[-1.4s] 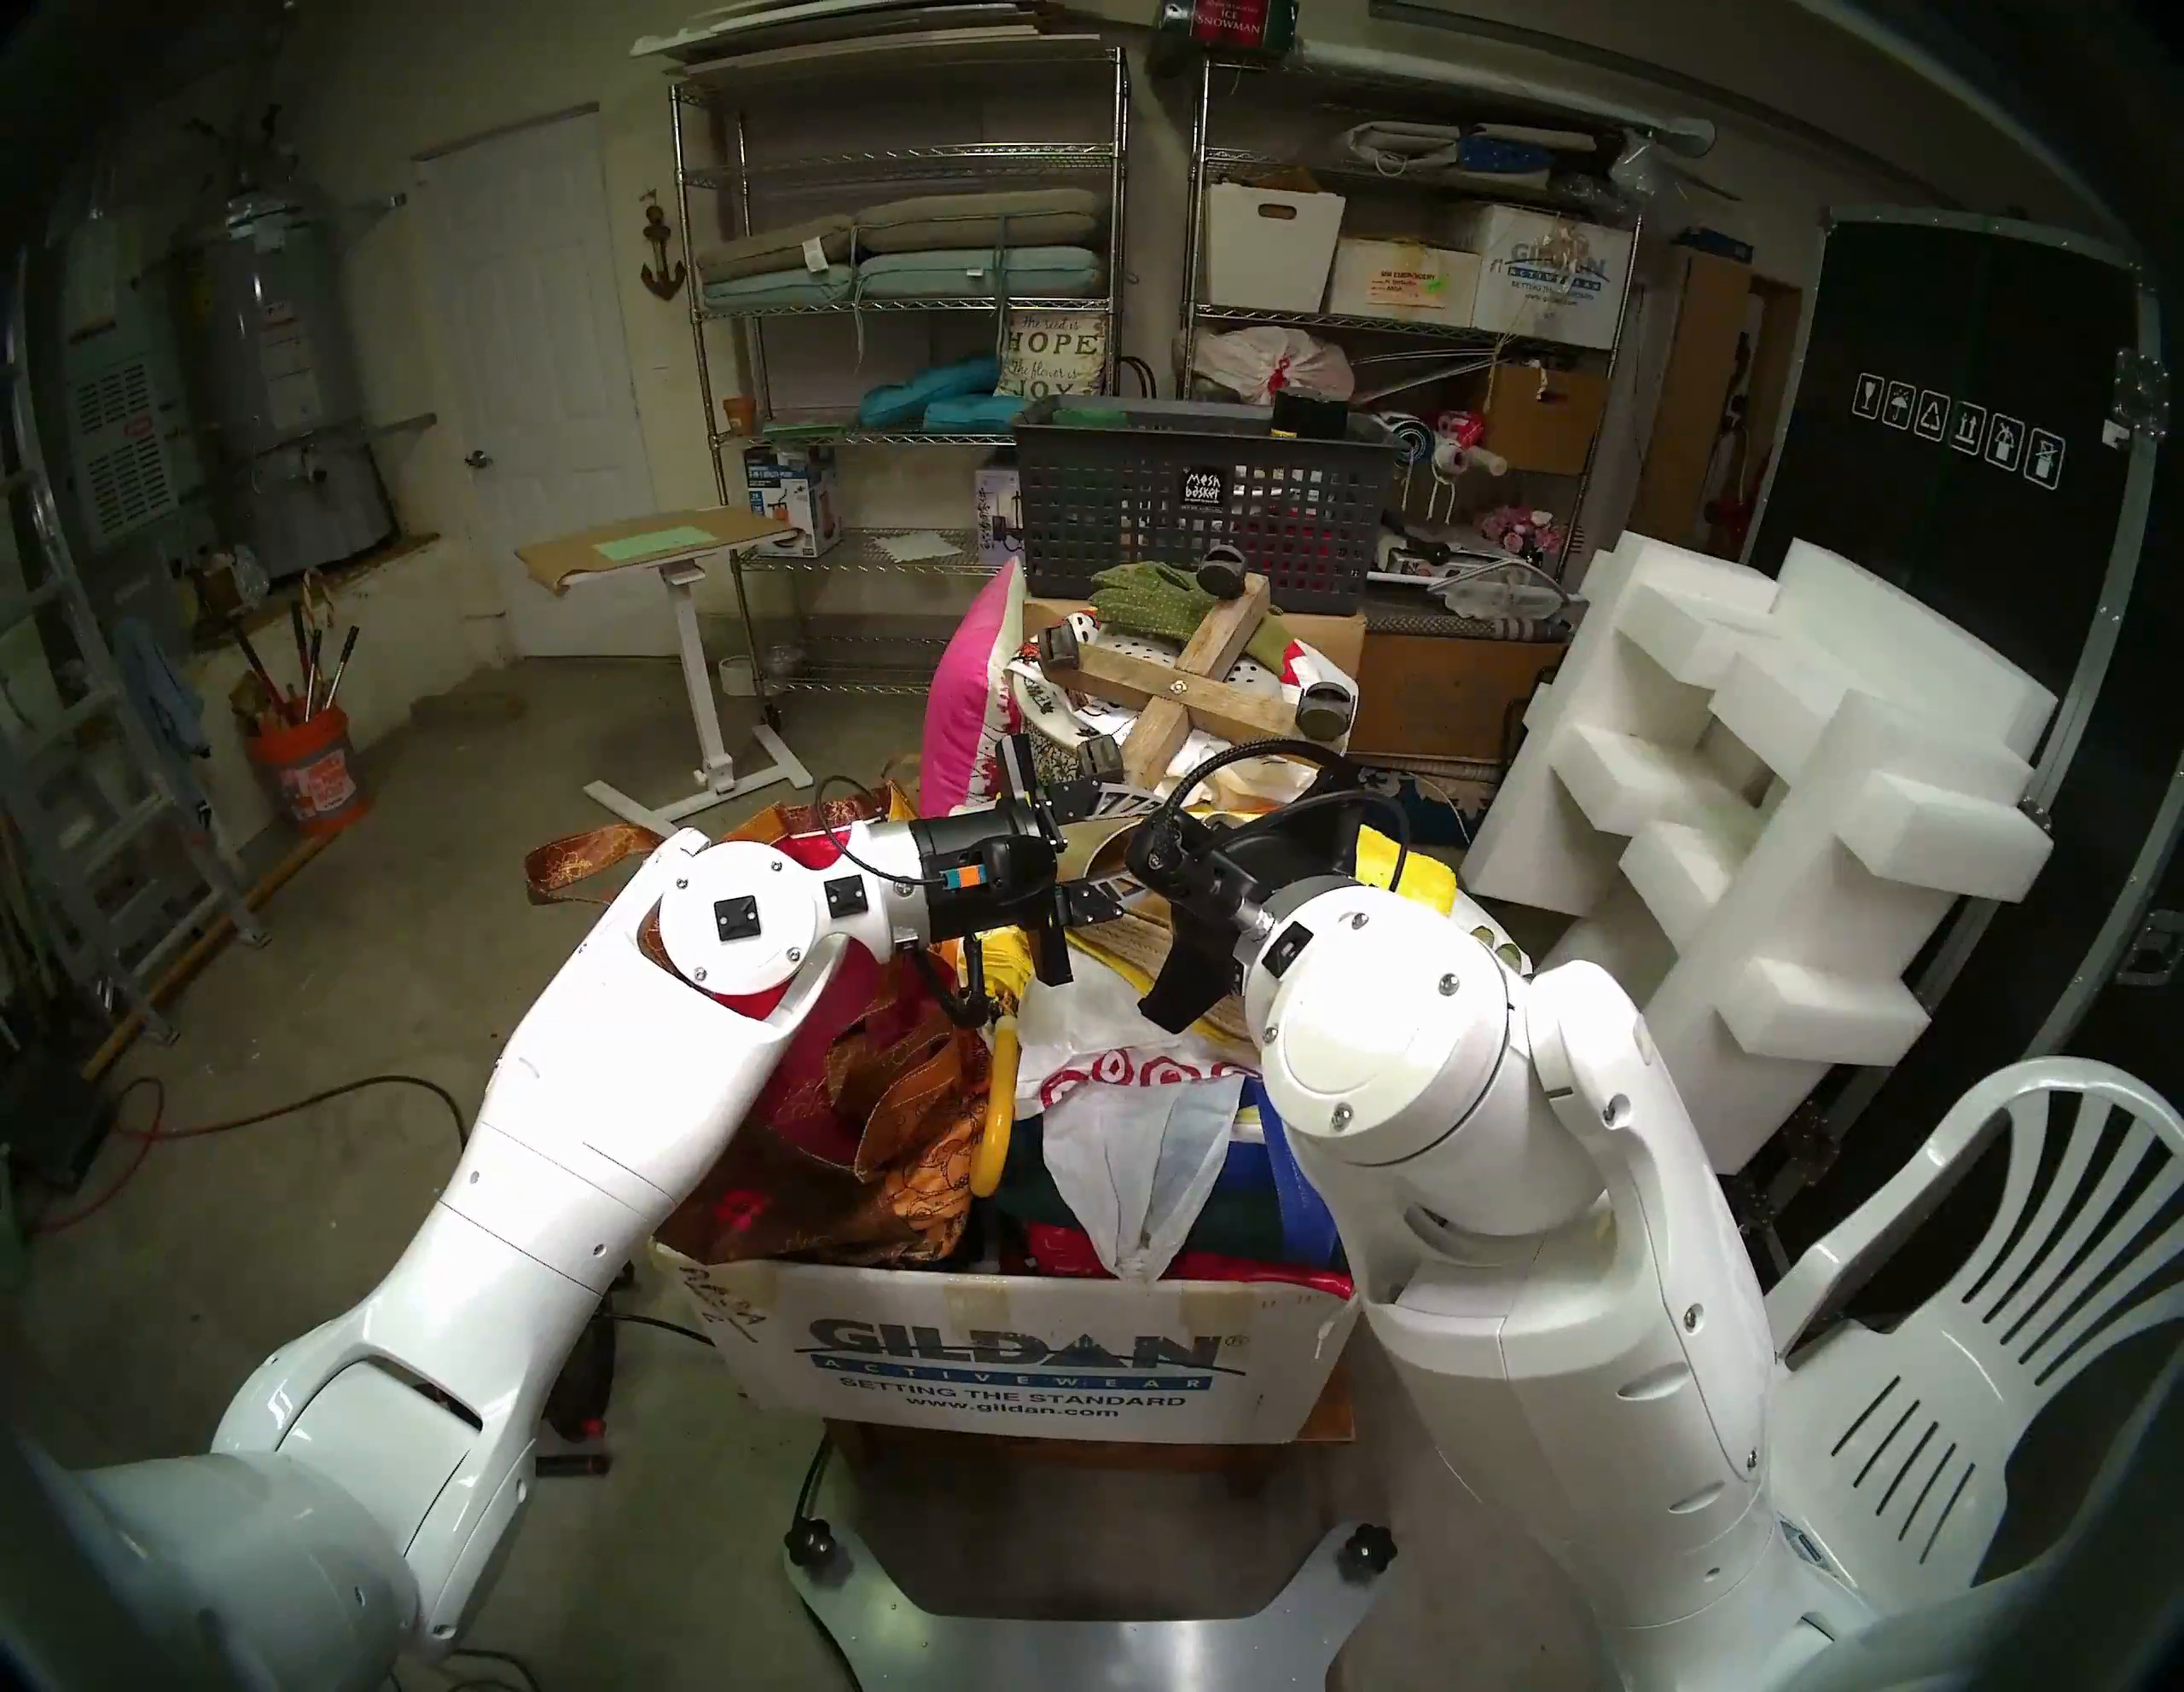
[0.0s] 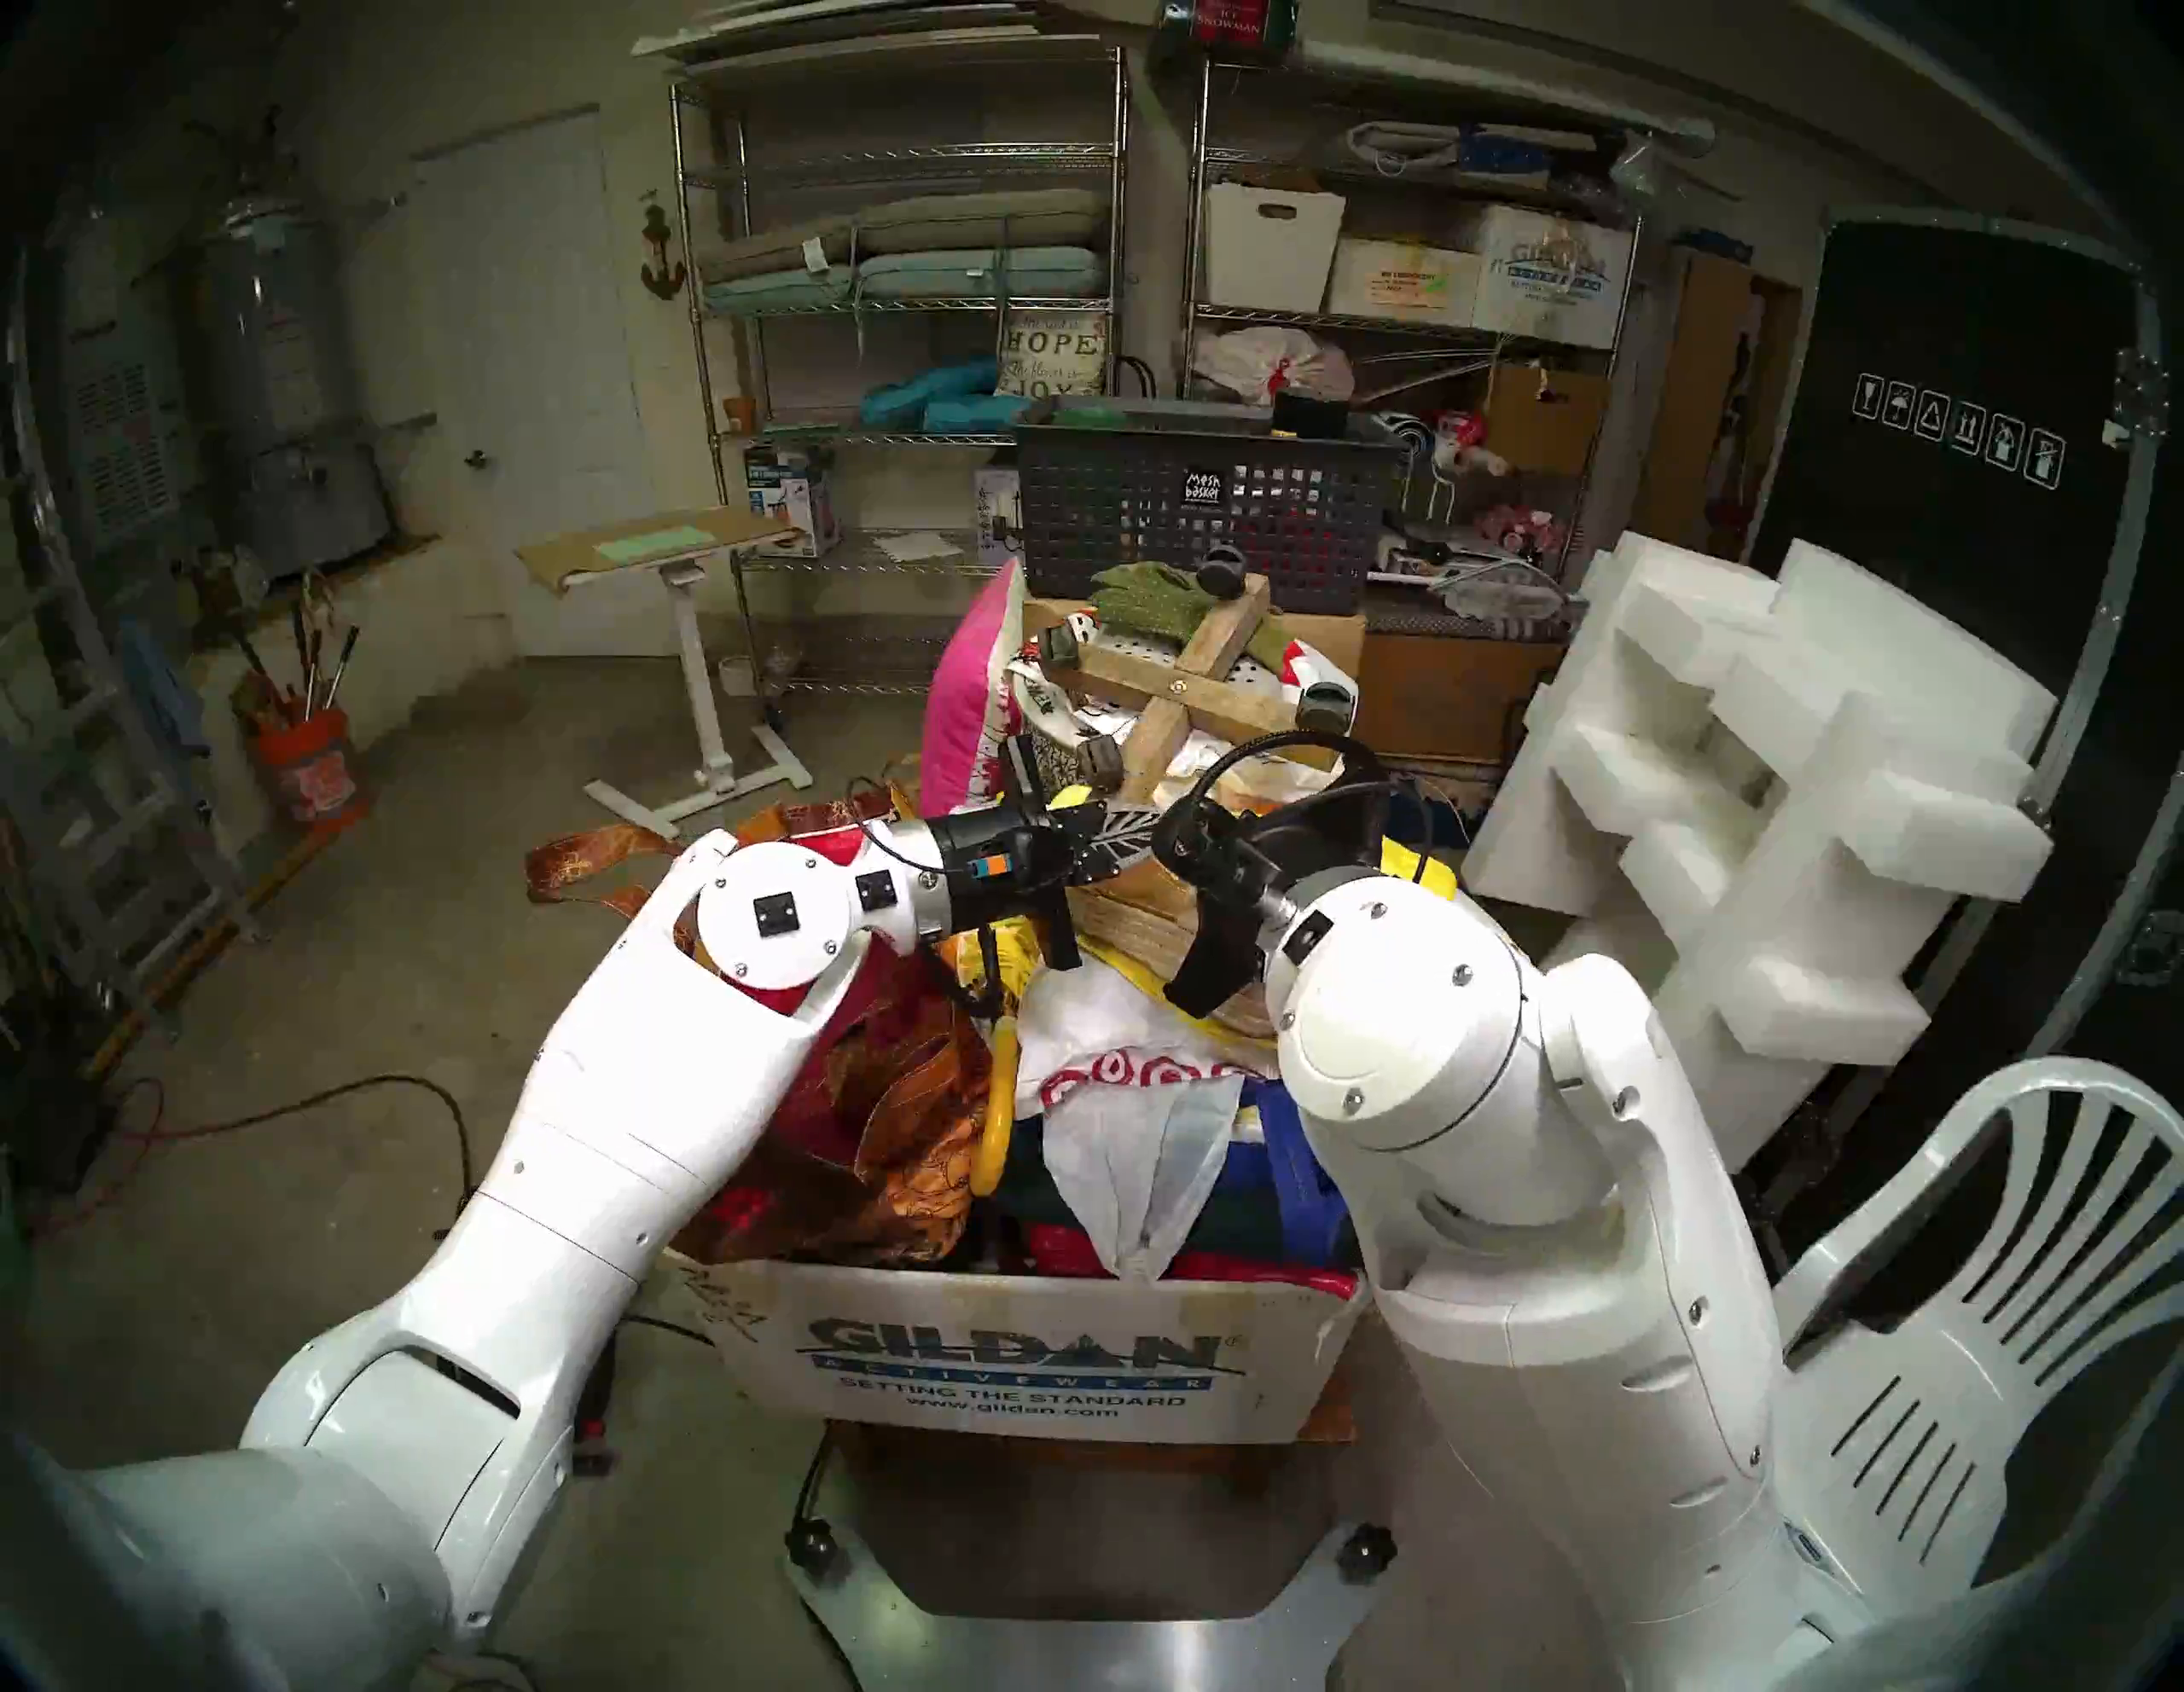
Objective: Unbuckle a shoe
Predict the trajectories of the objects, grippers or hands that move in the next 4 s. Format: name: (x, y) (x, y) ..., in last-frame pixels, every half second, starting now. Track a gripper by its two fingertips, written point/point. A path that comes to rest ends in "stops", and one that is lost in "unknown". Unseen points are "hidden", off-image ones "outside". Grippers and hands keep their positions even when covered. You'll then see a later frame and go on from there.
gold wedge sandal: (1198, 907) (1209, 910) (1201, 903) (1188, 893) (1178, 885) (1167, 882) (1157, 880) (1161, 882) (1177, 887)
robot's left gripper: (1171, 824)/(1172, 828) (1168, 807)/(1168, 810) (1139, 787)/(1140, 791) (1133, 785)/(1135, 790) (1130, 755)/(1145, 802) (1107, 719)/(1136, 794) (1046, 676)/(1094, 774) (1049, 690)/(1096, 779) (1092, 677)/(1140, 770)
robot's right gripper: (1213, 825)/(1210, 829) (1247, 817)/(1245, 821) (1275, 819)/(1272, 822) (1239, 853)/(1236, 857) (1228, 844)/(1226, 847) (1212, 842)/(1210, 846) (1205, 826)/(1202, 829) (1236, 786)/(1214, 815) (1343, 724)/(1299, 772)

